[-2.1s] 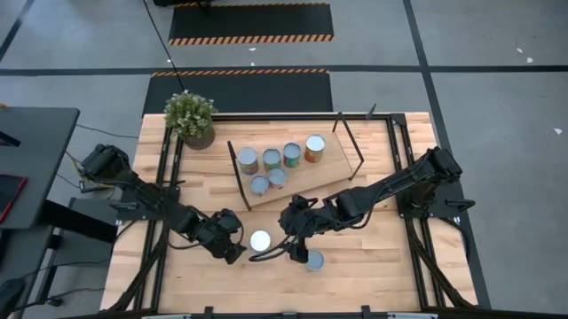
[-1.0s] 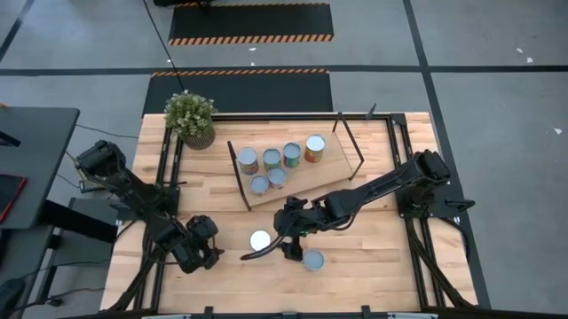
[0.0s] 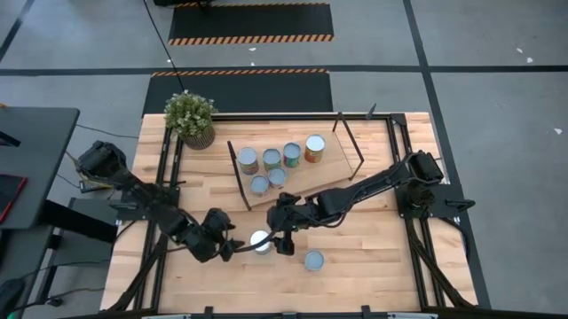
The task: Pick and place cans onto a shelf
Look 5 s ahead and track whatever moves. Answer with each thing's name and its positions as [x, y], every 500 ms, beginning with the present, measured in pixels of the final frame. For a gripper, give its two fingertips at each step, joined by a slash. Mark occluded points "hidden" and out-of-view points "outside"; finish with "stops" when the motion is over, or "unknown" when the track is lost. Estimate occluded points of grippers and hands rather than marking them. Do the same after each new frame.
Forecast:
can with white lid: [260, 242] [260, 242] [260, 242] [260, 242] [264, 240] [271, 236] [281, 225] [295, 201] [309, 178] [316, 171] [321, 169]
robot's left gripper: [235, 229]/[245, 244] [241, 221]/[250, 236] [228, 225]/[236, 243] [233, 229]/[242, 245] [247, 229]/[257, 241] [255, 219]/[265, 231] [255, 220]/[266, 230] [249, 221]/[259, 233] [245, 221]/[255, 233] stops
robot's right gripper: [267, 240]/[269, 217] [273, 234]/[275, 211] [274, 232]/[276, 209] [278, 239]/[279, 215] [276, 248]/[274, 223] [275, 244]/[272, 220] [275, 247]/[272, 223] [273, 236]/[275, 217] [299, 187]/[309, 171] [306, 168]/[320, 158] [317, 163]/[331, 152]

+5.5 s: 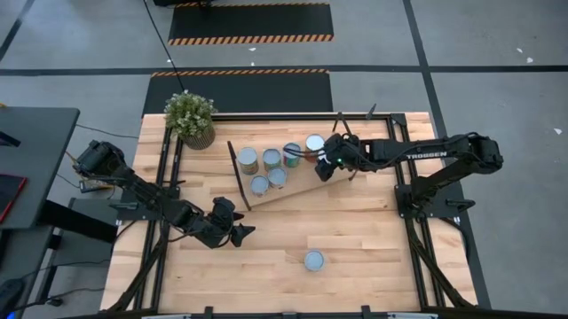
robot's left gripper: [244, 217]/[255, 228] [244, 217]/[255, 228] [244, 215]/[255, 226] [244, 217]/[255, 229] [245, 218]/[254, 231] [234, 202]/[240, 215] [208, 170]/[212, 179] [199, 159]/[202, 164] [200, 160]/[201, 162] [203, 167]/[204, 169] [203, 167]/[204, 169]
robot's right gripper: [317, 162]/[331, 151] [316, 167]/[330, 155] [316, 172]/[330, 161] [317, 172]/[330, 160] [314, 174]/[328, 159] [312, 170]/[326, 155] [321, 156]/[335, 142] [326, 147]/[334, 140] [340, 147]/[344, 141] [320, 197]/[323, 182] [312, 230]/[315, 209]

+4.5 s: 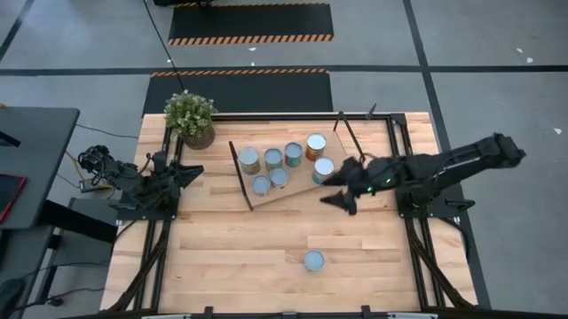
robot's right gripper: [320, 197]/[323, 182] [312, 230]/[315, 209] [303, 218]/[309, 198] [300, 219]/[305, 199] [302, 222]/[306, 200] [305, 230]/[306, 207] [309, 247]/[307, 224] [309, 251]/[307, 228] [310, 259]/[306, 234] [314, 265]/[308, 241] [311, 277]/[304, 252]

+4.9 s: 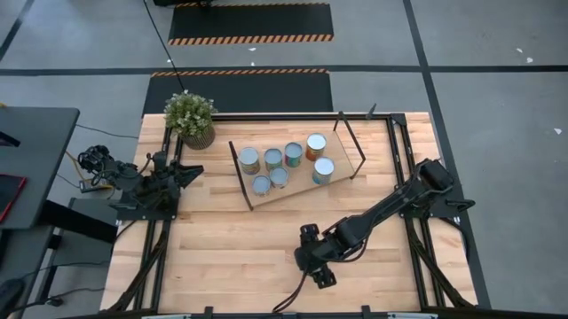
robot's right gripper: [309, 275]/[302, 250] [310, 274]/[304, 249] [310, 272]/[305, 247] [308, 272]/[303, 248] [312, 270]/[308, 249] [308, 264]/[306, 245] [314, 226]/[313, 207] [324, 193]/[325, 175] [336, 185]/[337, 167] [339, 180]/[338, 163] [340, 174]/[337, 157]

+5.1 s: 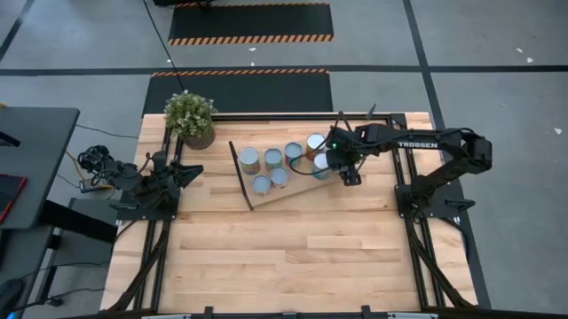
robot's left gripper: [203, 167]/[203, 169] [203, 167]/[203, 169] [203, 167]/[203, 169] [203, 165]/[203, 167] [202, 166]/[202, 168] [201, 167]/[199, 172] [207, 162]/[205, 166] [214, 162]/[214, 166] stops
robot's right gripper: [340, 175]/[337, 157] [339, 168]/[337, 147] [332, 169]/[339, 149] [342, 157]/[353, 143] [351, 151]/[357, 146] [350, 145]/[352, 144] [353, 142]/[354, 143] [357, 137]/[358, 136] stops

